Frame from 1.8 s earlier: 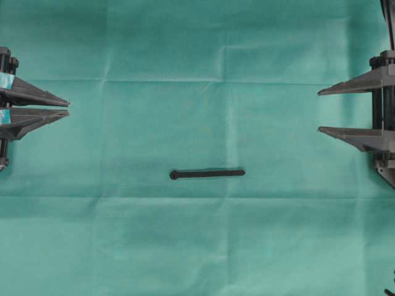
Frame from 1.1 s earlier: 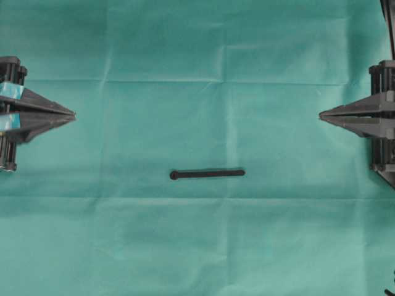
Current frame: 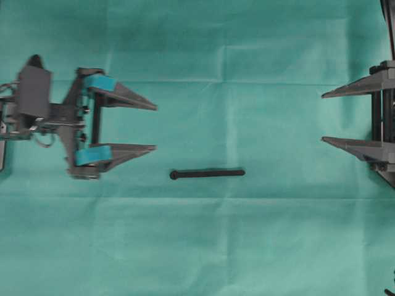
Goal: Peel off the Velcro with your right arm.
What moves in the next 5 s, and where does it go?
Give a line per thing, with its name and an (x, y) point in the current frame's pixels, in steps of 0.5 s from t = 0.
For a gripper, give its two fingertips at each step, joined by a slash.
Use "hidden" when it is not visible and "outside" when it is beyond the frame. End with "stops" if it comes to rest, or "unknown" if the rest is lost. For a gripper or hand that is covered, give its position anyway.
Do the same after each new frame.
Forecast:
black Velcro strap: (207, 174) (207, 174) (207, 174) (207, 174) (207, 174) (207, 174) (207, 171) (205, 170) (201, 170) (195, 163) (188, 156)
robot's left gripper: (161, 104)/(157, 157) (211, 118)/(208, 170) (207, 143)/(204, 190) (210, 156)/(206, 201) (215, 163)/(213, 204) (216, 164)/(214, 202) (215, 177)/(215, 182) (214, 175)/(214, 180) (208, 175)/(208, 180) (197, 165)/(197, 170) (185, 158)/(185, 162)
robot's right gripper: (331, 138)/(328, 99) (331, 138)/(329, 100) (331, 140)/(329, 102) (331, 141)/(329, 102) (331, 141)/(329, 103) (331, 142)/(329, 104) (331, 142)/(329, 104) (331, 143)/(328, 105) (325, 150)/(321, 110) (287, 158)/(282, 118) (259, 162)/(254, 126)

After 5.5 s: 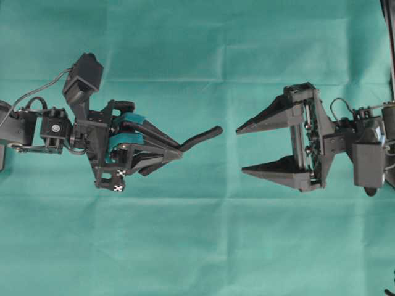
robot's right gripper: (248, 168)/(242, 132) (238, 161)/(233, 125) (236, 160)/(232, 124) (230, 161)/(226, 125) (227, 155)/(224, 131) (226, 149)/(225, 138) (226, 148)/(225, 139) (217, 141)/(216, 132) (211, 134)/(211, 125) (204, 134)/(203, 124) (202, 136)/(201, 127)

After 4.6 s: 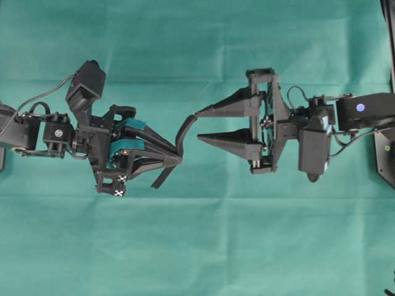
robot's left gripper: (183, 153)/(183, 157) (183, 153)/(183, 156) (183, 150)/(183, 154) (183, 149)/(183, 153) (183, 149)/(183, 153) (180, 150)/(180, 154) (178, 151)/(178, 154) (174, 150)/(174, 154) stops
robot's right gripper: (203, 134)/(202, 125) (201, 136)/(201, 128) (200, 138)/(200, 132) (200, 139)/(200, 133) (200, 138)/(200, 133) (210, 139)/(209, 133) (215, 140)/(214, 135) (223, 137)/(223, 132) (217, 125)/(216, 119) (209, 124)/(208, 118) (205, 128)/(204, 122)

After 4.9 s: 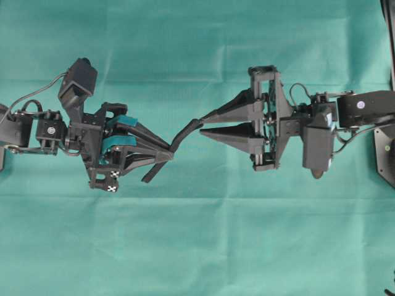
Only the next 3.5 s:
robot's right gripper: (206, 127)/(205, 122) (204, 129)/(204, 123) (203, 134)/(202, 128) (202, 133)/(201, 128) (201, 131)/(200, 126) (201, 129)/(201, 128) (203, 142)/(203, 142) (197, 159)/(197, 159)

